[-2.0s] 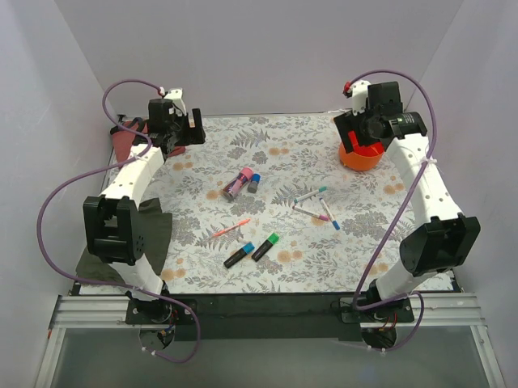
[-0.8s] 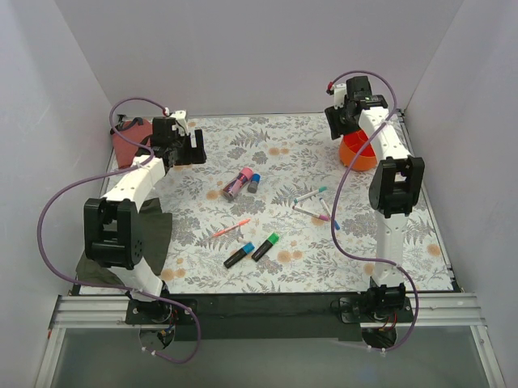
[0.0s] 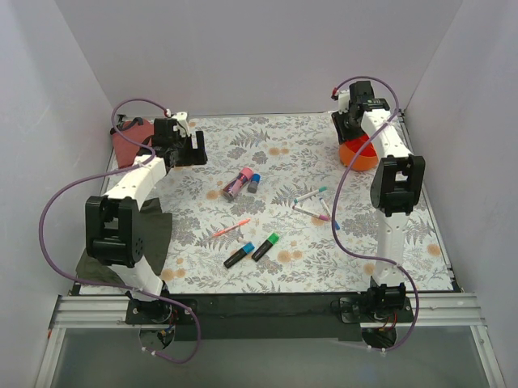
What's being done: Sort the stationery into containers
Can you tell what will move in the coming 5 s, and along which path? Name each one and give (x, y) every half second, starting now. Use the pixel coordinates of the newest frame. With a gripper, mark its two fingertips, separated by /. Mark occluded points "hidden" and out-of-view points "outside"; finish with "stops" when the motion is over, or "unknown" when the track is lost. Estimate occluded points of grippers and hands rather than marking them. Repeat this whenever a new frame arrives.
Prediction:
orange round organizer: (360, 151) (357, 148) (322, 155) (286, 168) (287, 170) (289, 168) (287, 166) stops
robot's left gripper: (184, 160)/(207, 158) (187, 162)/(210, 161) (187, 169)/(209, 168) (184, 168)/(207, 167) (185, 169)/(207, 169) (187, 169)/(210, 170) (187, 169)/(210, 170) (199, 152)/(222, 159) (221, 155)/(239, 166) (219, 175)/(234, 188) (224, 203)/(237, 216)
robot's right gripper: (341, 143)/(348, 140) (339, 147)/(339, 147) (313, 155)/(313, 155) (274, 175)/(274, 175) (276, 177)/(276, 177) (277, 176)/(277, 176) (271, 175)/(277, 165) (275, 161)/(286, 147) (311, 151)/(326, 140) (319, 186)/(329, 176) (312, 219)/(317, 205)

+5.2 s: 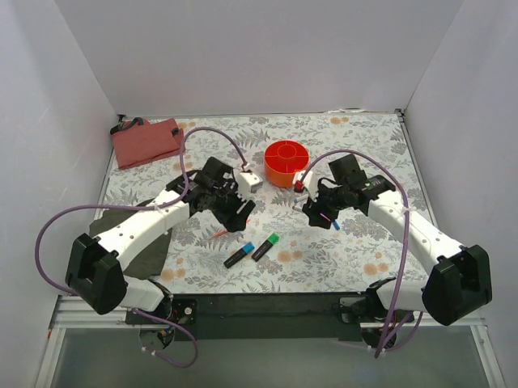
robot's left gripper: (234, 215)/(244, 227) (230, 232)/(241, 242) (200, 212)/(217, 216) (196, 205)/(214, 208) (198, 203)/(216, 206) (203, 190)/(220, 194) (213, 166)/(230, 170) (211, 169)/(228, 172) (208, 170)/(226, 174) stops
robot's right gripper: (309, 223)/(313, 209) (296, 236)/(295, 221) (277, 240)/(269, 227) (277, 244)/(268, 234) (274, 239)/(272, 236) (284, 199)/(281, 195) (311, 140)/(309, 135) (325, 130)/(322, 126) (328, 138)/(325, 134) (322, 144)/(319, 140) (319, 151)/(316, 147)

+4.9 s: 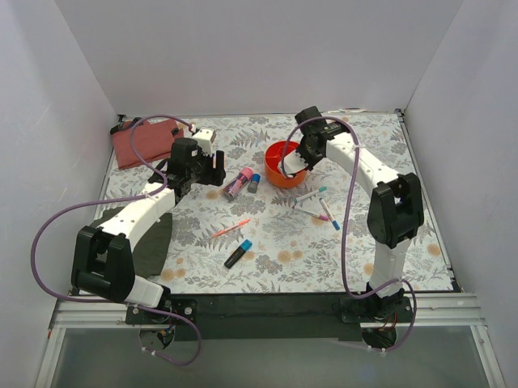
blue-capped black highlighter: (238, 254) (238, 254) (238, 254) (238, 254) (238, 254) (238, 254) (238, 254) (250, 230) (273, 185) (293, 153) (302, 151)
robot's left gripper: (207, 170)/(225, 173) (205, 168)/(226, 173) (236, 200)/(249, 213) (231, 233)/(242, 238) (234, 242)/(247, 248) (242, 241)/(255, 249) (245, 242)/(253, 247) (248, 236)/(254, 240) (282, 167)/(288, 173) (302, 137)/(308, 142) (307, 137)/(313, 142)
robot's right gripper: (319, 150)/(316, 147) (321, 142)/(314, 132) (343, 152)/(354, 140) (335, 171)/(348, 164) (334, 179)/(348, 172) (336, 182)/(349, 174) (336, 186)/(349, 178) (336, 179)/(349, 171) (345, 162)/(360, 155) (352, 162)/(367, 155) (350, 165)/(364, 158)

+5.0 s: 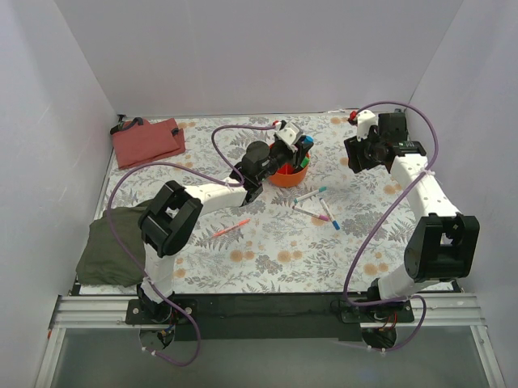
blue-capped black highlighter: (302, 151) (301, 156) hidden hidden (299, 167) stops
robot's left gripper: (307, 137)/(313, 142) (306, 142)/(312, 147) (305, 143)/(312, 150) (300, 139)/(315, 154) (254, 116)/(278, 130) (223, 163)/(245, 175) (218, 163)/(241, 174) (220, 166)/(242, 177) stops
robot's right gripper: (350, 165)/(364, 158) (349, 166)/(362, 160) (348, 166)/(361, 160) (347, 165)/(361, 159) (345, 170)/(357, 162) (319, 223)/(322, 213) (320, 225)/(322, 219) (322, 224)/(323, 219) (320, 217)/(321, 213) (320, 218)/(322, 212) (322, 212)/(324, 205)

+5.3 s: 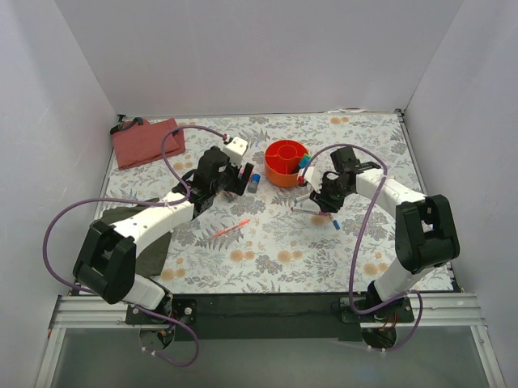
pink-capped white pen: (309, 212) (309, 213) (308, 215) (314, 199) (320, 151) (316, 125) (310, 130) (304, 141) (296, 149) (288, 157) (286, 157)
robot's left gripper: (224, 167)/(246, 178) (225, 168)/(246, 178) (225, 170)/(247, 180) (227, 166)/(248, 176) (227, 153)/(249, 163) (224, 155)/(246, 163) (218, 147)/(241, 153) (256, 136)/(270, 143) (284, 139)/(291, 146) (293, 151)/(297, 155) (297, 150)/(298, 151)
robot's right gripper: (322, 211)/(324, 204) (322, 216)/(323, 209) (323, 218)/(324, 216) (330, 199)/(330, 198) (338, 151)/(338, 149) (331, 121)/(331, 120) (326, 123)/(326, 121) (319, 134)/(318, 133) (310, 141)/(309, 140) (302, 146)/(302, 145) (298, 148)/(297, 147)

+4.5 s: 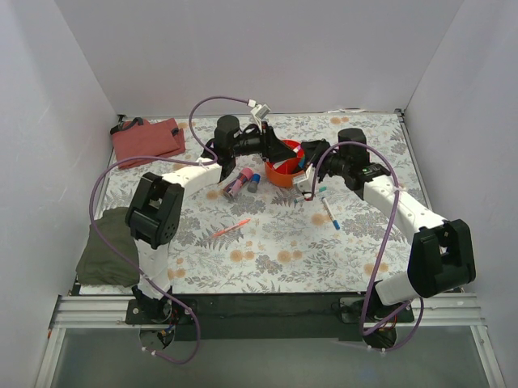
pink-capped white pen: (287, 158) (286, 157) (283, 155) (277, 152) (275, 147) (269, 126) (263, 105) (271, 113) (282, 126) stops
robot's left gripper: (293, 151)/(297, 155) (297, 150)/(298, 151) (293, 147)/(295, 148) (281, 135)/(284, 138) (278, 139)/(282, 141) (272, 118)/(276, 119) (266, 88)/(270, 88) (271, 94)/(275, 94) (291, 112)/(294, 113) stops
robot's right gripper: (302, 146)/(301, 145) (298, 148)/(297, 147) (319, 126)/(315, 117) (330, 113)/(336, 98) (328, 125)/(335, 112) (317, 99)/(328, 90) (300, 137)/(301, 137) (294, 109)/(294, 109) stops

